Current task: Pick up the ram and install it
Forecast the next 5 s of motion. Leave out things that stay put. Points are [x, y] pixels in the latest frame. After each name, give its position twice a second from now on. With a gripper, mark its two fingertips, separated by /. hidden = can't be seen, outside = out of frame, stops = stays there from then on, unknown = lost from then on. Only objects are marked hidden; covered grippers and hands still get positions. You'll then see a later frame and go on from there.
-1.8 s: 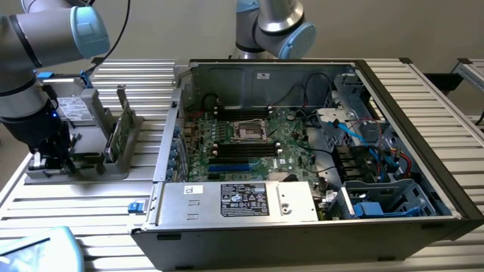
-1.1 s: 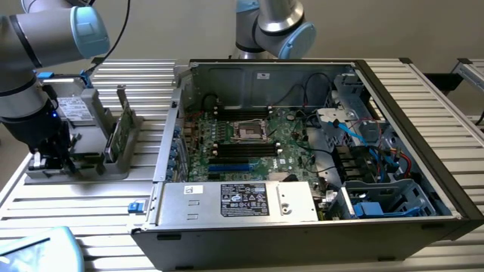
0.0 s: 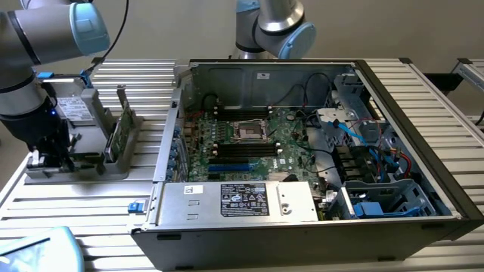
green RAM stick: [64, 167] [63, 165] [62, 164] [60, 162] [58, 157] [56, 153] [56, 147] [57, 139] [61, 130] [67, 122] [72, 113]
gripper: [67, 168]/[66, 169] [65, 166]/[65, 168] [64, 165]/[64, 166] [63, 163]/[62, 164] [60, 159]/[60, 161] [59, 154]/[58, 155] [62, 147]/[62, 148] [63, 139]/[63, 140] [67, 130]/[66, 132] [72, 121]/[72, 122] [80, 112]/[80, 114]

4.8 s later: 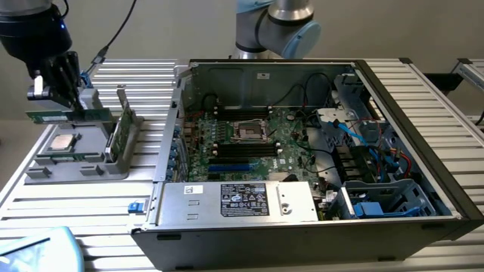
green RAM stick: [70, 116] [77, 109] [84, 101] [93, 96] [103, 93] [112, 90] [124, 87] [135, 83] [148, 78] [164, 74] [178, 73]
gripper: [77, 116]/[77, 117] [85, 107]/[85, 109] [93, 100]/[93, 101] [101, 94]/[101, 96] [112, 91]/[111, 93] [122, 89]/[121, 90] [133, 86]/[133, 88] [145, 82]/[145, 83] [158, 78]/[158, 79] [173, 73]/[173, 74] [187, 72]/[187, 74]

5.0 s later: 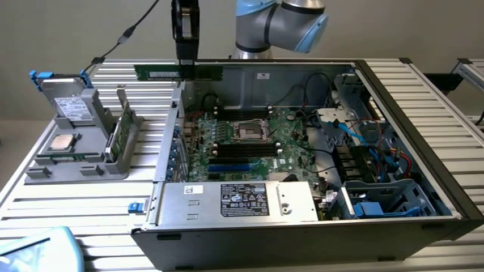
green RAM stick: [178, 73] [194, 74] [208, 76] [222, 80] [235, 84] [249, 89] [257, 92] [258, 95] [257, 98] [256, 101] [255, 103]
gripper: [187, 72]/[187, 74] [202, 73]/[202, 74] [217, 76]/[217, 78] [231, 81]/[231, 82] [244, 85]/[245, 86] [257, 89]/[258, 90] [264, 92]/[265, 93] [264, 95]/[264, 96] [263, 98]/[264, 100] [263, 102]/[263, 103] [261, 104]/[261, 106]

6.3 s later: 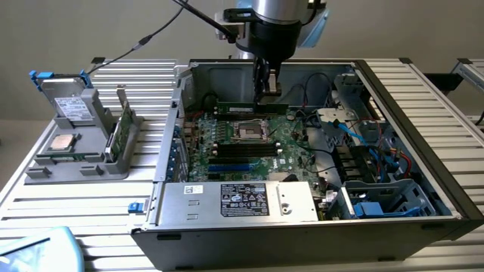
green RAM stick: [253, 109] [253, 109] [253, 109] [253, 110] [253, 110] [252, 113] [251, 116] [251, 118] [250, 121] [249, 124] [249, 128]
gripper: [258, 108]/[259, 110] [260, 109]/[260, 110] [260, 109]/[260, 110] [260, 109]/[260, 110] [260, 109]/[260, 110] [260, 109]/[260, 111] [259, 113]/[259, 114] [258, 116]/[258, 118] [256, 120]/[256, 121] [255, 123]/[255, 124] [254, 126]/[254, 128]

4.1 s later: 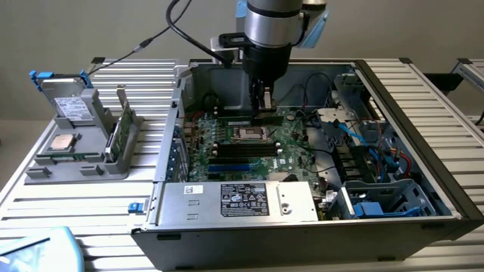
green RAM stick: [250, 122] [249, 125] [249, 128] [248, 132] [248, 134] [247, 136] [247, 139] [246, 141] [246, 143] stops
gripper: [256, 120]/[256, 122] [254, 124]/[255, 125] [254, 127]/[254, 128] [253, 130]/[254, 131] [253, 133]/[254, 134] [253, 135]/[253, 136] [253, 137]/[253, 139] [252, 140]/[253, 141] stops

